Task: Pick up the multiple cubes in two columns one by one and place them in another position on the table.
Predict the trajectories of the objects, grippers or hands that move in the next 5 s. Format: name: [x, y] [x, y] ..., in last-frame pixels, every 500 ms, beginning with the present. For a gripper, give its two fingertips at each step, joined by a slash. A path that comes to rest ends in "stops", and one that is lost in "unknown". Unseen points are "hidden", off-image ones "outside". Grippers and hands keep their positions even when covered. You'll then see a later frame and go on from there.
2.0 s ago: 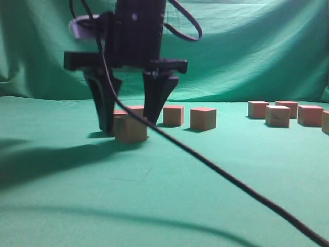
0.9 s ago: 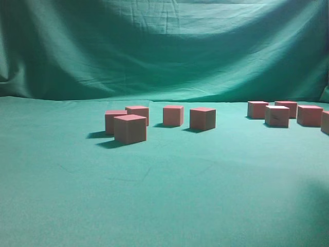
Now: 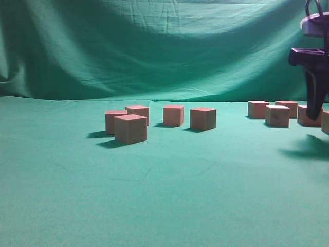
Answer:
pink cube: [327, 122] [325, 121] [307, 66] [207, 74] [182, 103] [163, 125] [161, 130] stops
black robot gripper: [313, 120]/[328, 118] [319, 127]/[328, 123] [294, 73]/[324, 69] [201, 83]/[219, 76] [175, 113]/[193, 105] [156, 135]/[174, 127] [153, 140]/[172, 131] [143, 121]/[181, 116] [164, 43]/[201, 41] [230, 36]/[273, 35] [262, 86]/[309, 85]

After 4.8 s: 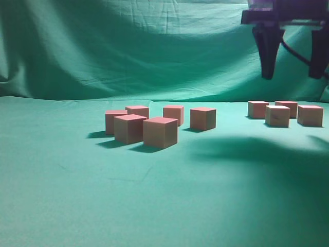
pale pink cube: [277, 116] [277, 116] [277, 116] [276, 83] [276, 49] [243, 43] [191, 65] [195, 101] [193, 125] [193, 132] [193, 134]
black robot gripper: [267, 79]/[316, 78] [250, 101]/[293, 102] [252, 107]/[291, 105] [255, 81]/[291, 78] [257, 56]/[291, 51] [221, 52]/[264, 42] [170, 73]/[209, 71] [177, 109]/[211, 106] [175, 135]/[206, 130] [175, 142]/[205, 136] [170, 121]/[209, 115]

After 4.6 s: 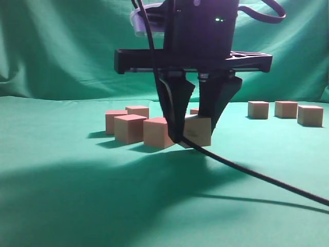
pale pink cube: [193, 132] [194, 135] [194, 138] stops
pink cube: [310, 116] [310, 116] [310, 116] [310, 116] [310, 116] [310, 116] [314, 114] [308, 80] [284, 12] [247, 18] [210, 93]
black robot gripper: [176, 142]/[205, 136] [168, 116]/[209, 109] [160, 91]/[214, 83] [196, 56]/[249, 52] [288, 35]/[328, 33] [291, 93]/[328, 91] [298, 120]/[328, 118] [305, 117]/[328, 115] outside [215, 34]/[260, 23] [188, 106]/[225, 96]

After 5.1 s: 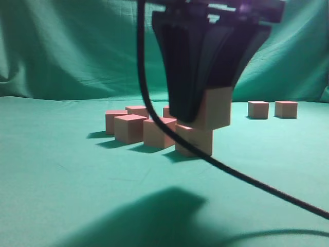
pink cube: [205, 108] [202, 123] [200, 139] [197, 155] stops
pink cube: [258, 110] [258, 110] [258, 110] [258, 110] [258, 110] [258, 110] [258, 110] [257, 110] [257, 110] [247, 80] [226, 19]
black robot gripper: [183, 121]/[218, 111] [182, 132]/[224, 114] [182, 144]/[229, 117] [181, 155]/[234, 121] [196, 21]/[239, 4] [258, 11]/[311, 0] [259, 46]/[301, 47] [254, 73]/[287, 72] [249, 99]/[273, 97] [235, 84]/[256, 80] [214, 23]/[238, 17]

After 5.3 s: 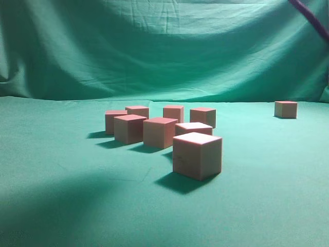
pink cube: hidden hidden [138, 83] [132, 144] [125, 142] [127, 155] [129, 157] stops
black robot gripper: outside outside [119, 95]/[148, 81] [115, 159]/[140, 144] [108, 157]/[134, 143] [108, 171]/[135, 154] [67, 102]/[123, 92] [124, 42]/[170, 34] [219, 40]/[260, 34] [279, 71]/[319, 69] [269, 109]/[303, 108]

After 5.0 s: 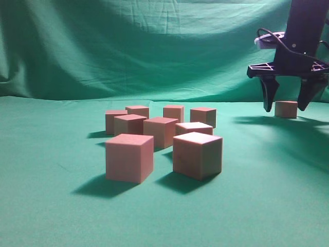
pink cube: [286, 110] [277, 66] hidden hidden [74, 92] [72, 142] [77, 147] [80, 150] stops
black robot gripper: [268, 112]/[301, 111] [265, 69]/[289, 67] outside outside [49, 100]/[93, 94] [51, 151]/[89, 141] [56, 156]/[94, 146] [28, 98]/[96, 93] outside outside outside

